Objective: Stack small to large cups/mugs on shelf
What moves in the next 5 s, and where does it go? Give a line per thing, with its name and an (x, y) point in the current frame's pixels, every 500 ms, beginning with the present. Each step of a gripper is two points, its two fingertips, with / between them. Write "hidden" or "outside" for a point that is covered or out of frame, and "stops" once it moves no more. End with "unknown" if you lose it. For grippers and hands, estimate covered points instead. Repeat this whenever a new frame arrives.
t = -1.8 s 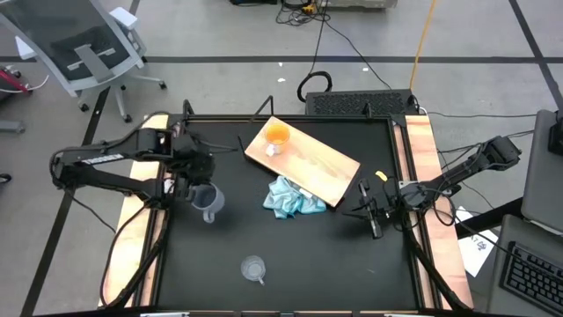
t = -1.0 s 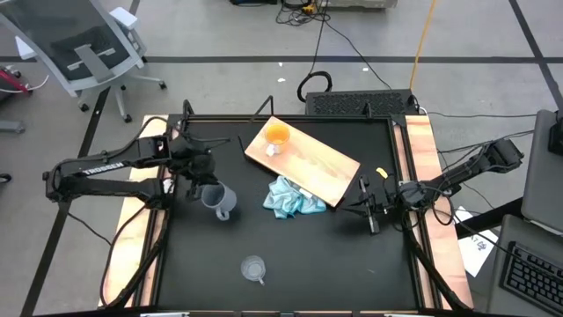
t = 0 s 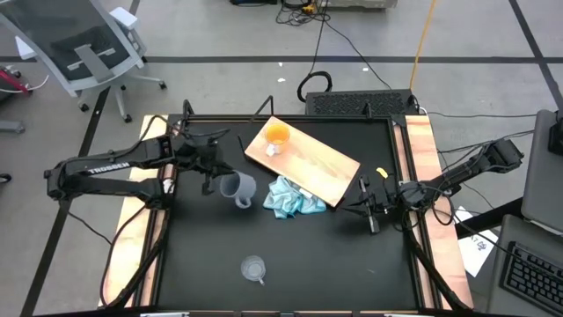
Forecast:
gray mug: (238, 188) (252, 180) (265, 173) (275, 170) (279, 174) (284, 174) (291, 162) (302, 155) (299, 156) (294, 157) (292, 160)
left gripper: (233, 178)/(238, 173) (248, 171)/(254, 166) (263, 164)/(269, 159) (274, 162)/(280, 156) (279, 165)/(285, 160) (285, 166)/(291, 161) (292, 155)/(298, 150) (303, 148)/(309, 142) (299, 151)/(306, 145) (296, 152)/(302, 147) (294, 154)/(300, 149)

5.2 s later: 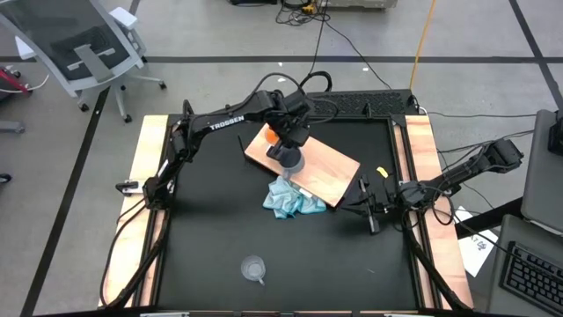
left gripper: (293, 156)/(299, 151) (293, 159)/(299, 154) (294, 161)/(300, 156) (294, 160)/(300, 155) (295, 161)/(301, 156) (297, 160)/(303, 155) (297, 160)/(304, 155) (297, 161)/(305, 155) (295, 161)/(307, 153) (289, 159)/(303, 151) (280, 157)/(295, 149)

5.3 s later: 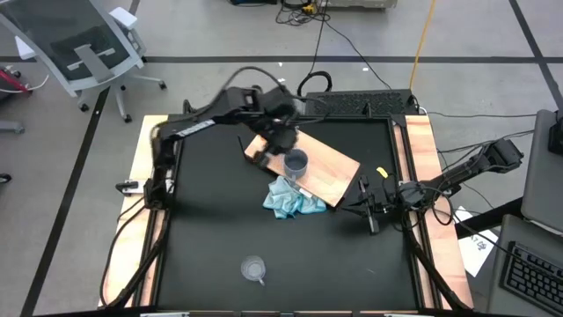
left gripper: (274, 156)/(290, 148) (245, 175)/(255, 176) (239, 188)/(245, 188) (236, 185)/(241, 182) (228, 175)/(232, 172) (221, 178)/(225, 176) (217, 189)/(222, 187) (219, 192)/(223, 190) (219, 199)/(224, 197) (217, 208)/(222, 206) (217, 209)/(222, 207)
right gripper: (339, 209)/(343, 206) (339, 209)/(343, 206) (339, 209)/(343, 206) (339, 209)/(343, 206) (339, 209)/(343, 206) (339, 209)/(343, 206) (339, 209)/(343, 206) (339, 208)/(343, 206) (340, 207)/(344, 204) (335, 200)/(340, 197) (318, 183)/(323, 180)

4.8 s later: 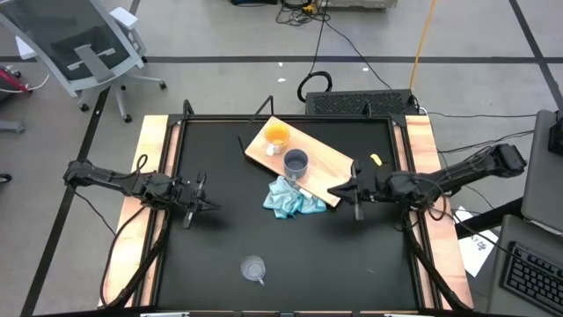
right gripper: (326, 191)/(331, 188) (306, 171)/(311, 168) (300, 160)/(304, 157) (293, 150)/(296, 146) (292, 145)/(296, 142) (300, 146)/(304, 143) (295, 143)/(301, 140) (298, 148)/(304, 144) (296, 150)/(304, 146) (294, 152)/(304, 148) (292, 158)/(306, 152)

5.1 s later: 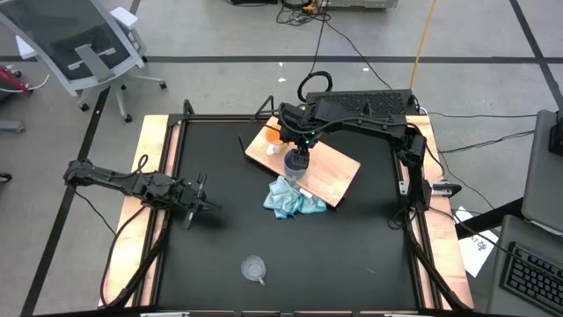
right gripper: (292, 159)/(306, 153) (293, 162)/(309, 155) (293, 162)/(309, 155) (293, 163)/(309, 156) (295, 164)/(308, 158) (296, 163)/(307, 158) (298, 162)/(305, 158) (300, 160)/(306, 157) (302, 158)/(308, 155) (300, 158)/(306, 154) (305, 156)/(311, 153)

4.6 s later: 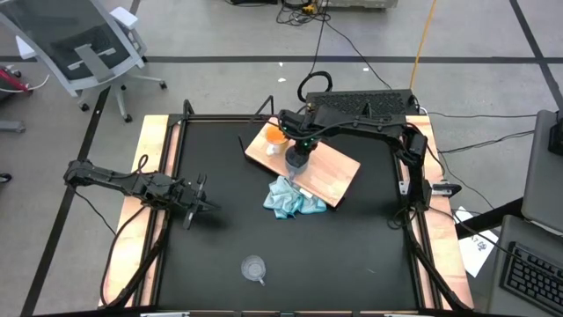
gray mug: (296, 162) (303, 158) (306, 158) (308, 158) (311, 158) (310, 158) (308, 158) (308, 159) stops
right gripper: (300, 158)/(306, 154) (306, 156)/(312, 152) (309, 156)/(315, 152) (311, 156)/(318, 152) (314, 156)/(320, 152) (312, 156)/(319, 152) (311, 156)/(317, 152) (310, 156)/(316, 153) stops

